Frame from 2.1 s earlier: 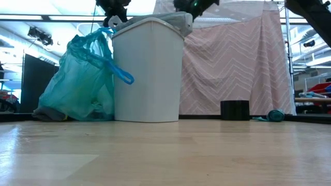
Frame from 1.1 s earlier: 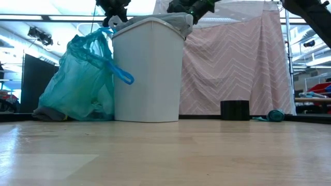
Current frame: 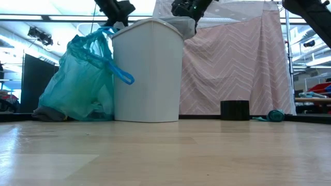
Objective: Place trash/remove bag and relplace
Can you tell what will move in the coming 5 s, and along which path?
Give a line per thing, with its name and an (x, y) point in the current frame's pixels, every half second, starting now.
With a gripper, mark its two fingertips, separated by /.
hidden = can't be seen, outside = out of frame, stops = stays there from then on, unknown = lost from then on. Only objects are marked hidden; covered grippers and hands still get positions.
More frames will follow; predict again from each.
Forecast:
robot's left gripper: (130, 37)/(130, 37) (137, 44)/(138, 44) (136, 45)/(136, 45) (138, 56)/(138, 56) (132, 57)/(132, 57) (127, 49)/(127, 48) (126, 45)/(126, 45) (125, 43)/(125, 42) (123, 52)/(124, 50) (124, 48)/(126, 41) (121, 40)/(125, 33)
robot's right gripper: (174, 42)/(174, 42) (181, 44)/(181, 44) (181, 41)/(181, 41) (189, 46)/(189, 46) (188, 49)/(188, 49) (190, 47)/(190, 48) (190, 47)/(192, 50) (189, 43)/(190, 46) (189, 43)/(190, 46) (188, 42)/(191, 47) (192, 44)/(194, 48)

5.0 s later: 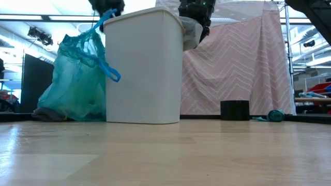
teal trash bag with blue drawstrings: (78, 81) (78, 81) (78, 81) (78, 82) (76, 89) (71, 101) (70, 95) stops
robot's left gripper: (121, 40)/(125, 33) (121, 22)/(124, 15) (96, 5)/outside (102, 35)/(102, 34) (82, 44)/(82, 44) (54, 89)/(54, 89) (57, 62)/(57, 62) (106, 7)/(107, 4) outside outside (130, 7)/(127, 3)
robot's right gripper: (192, 44)/(194, 48) (189, 38)/(192, 42) (191, 31)/(194, 35) (188, 29)/(191, 33) (189, 29)/(192, 33) (189, 29)/(192, 33) (189, 29)/(192, 33) (190, 26)/(192, 31) outside/(181, 3) outside/(178, 2) outside/(176, 2)

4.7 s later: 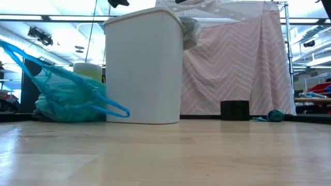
grey translucent bin liner: (155, 34) (155, 34) (155, 34) (155, 34) (155, 34) (155, 33) (155, 31) (154, 29) (153, 24) (152, 20) (150, 18)
robot's left gripper: (128, 4)/(126, 1) (131, 10)/(127, 7) (133, 23)/(129, 21) (131, 27)/(127, 26) (130, 28)/(126, 27) (130, 29)/(126, 28) (130, 24)/(129, 24) (123, 22)/(123, 22) (114, 15)/(114, 15) (113, 7)/(113, 7) (107, 13)/(107, 13)
robot's right gripper: outside/(177, 2) outside/(176, 7) (175, 2)/(174, 11) (175, 4)/(174, 12) (170, 21)/(170, 27) (170, 22)/(170, 23) (169, 20)/(169, 20) (170, 15)/(170, 15) (169, 6)/(169, 6) (170, 4)/(170, 4) outside

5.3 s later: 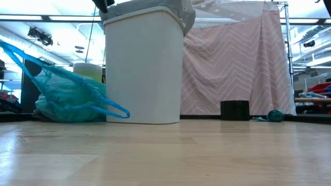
grey translucent bin liner: (149, 18) (148, 18) (146, 22) (144, 23) (144, 23) (149, 22) stops
robot's left gripper: (106, 14)/(106, 13) (104, 9)/(104, 9) (97, 22)/(97, 22) (97, 28)/(97, 28) (105, 30)/(105, 30) (116, 26)/(116, 26) (109, 29)/(109, 29) stops
robot's right gripper: outside outside (170, 8)/(170, 8) (176, 17)/(176, 17) (179, 23)/(179, 23) (193, 2)/(193, 4) (172, 7)/(176, 13) (169, 11)/(174, 20) (170, 24)/(171, 25) (179, 31)/(179, 31) (186, 39)/(186, 39)

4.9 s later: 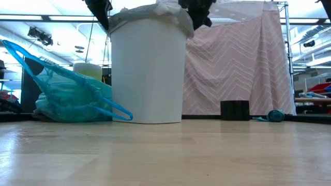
robot's left gripper: (107, 30)/(107, 30) (107, 30)/(107, 30) (108, 30)/(108, 30) (109, 29)/(109, 29) (110, 29)/(110, 29) (115, 28)/(115, 27) (114, 28)/(114, 28) (114, 28)/(114, 28) (114, 28)/(114, 28) (114, 28)/(114, 28) (104, 31)/(104, 31)
robot's right gripper: (184, 36)/(184, 36) (178, 48)/(178, 48) (171, 39)/(174, 43) (176, 31)/(178, 39) (167, 16)/(168, 22) (159, 19)/(160, 25) (150, 22)/(150, 28) (150, 25)/(150, 27) (149, 29)/(150, 34) (148, 28)/(148, 32) (148, 34)/(148, 34)

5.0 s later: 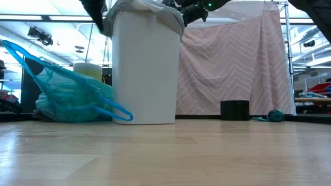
white plastic trash bin: (146, 64) (147, 65) (139, 61) (143, 63) (147, 64) (148, 64) (151, 65) (156, 66) stops
grey translucent bin liner: (145, 22) (148, 22) (138, 21) (143, 23) (148, 24) (150, 24) (153, 25) (156, 27) (153, 28) stops
robot's left gripper: (104, 31)/(104, 31) (109, 30)/(109, 30) (102, 42)/(102, 42) (107, 57)/(107, 57) (112, 56)/(113, 56) (122, 47)/(122, 47) stops
robot's right gripper: (148, 34)/(148, 34) (156, 43)/(156, 43) (155, 47)/(155, 47) (158, 55)/(158, 55) (162, 49)/(162, 49) (160, 36)/(162, 39) (163, 42)/(164, 44) (164, 44)/(165, 46) (164, 44)/(164, 44) (166, 52)/(166, 52) (171, 46)/(171, 46)

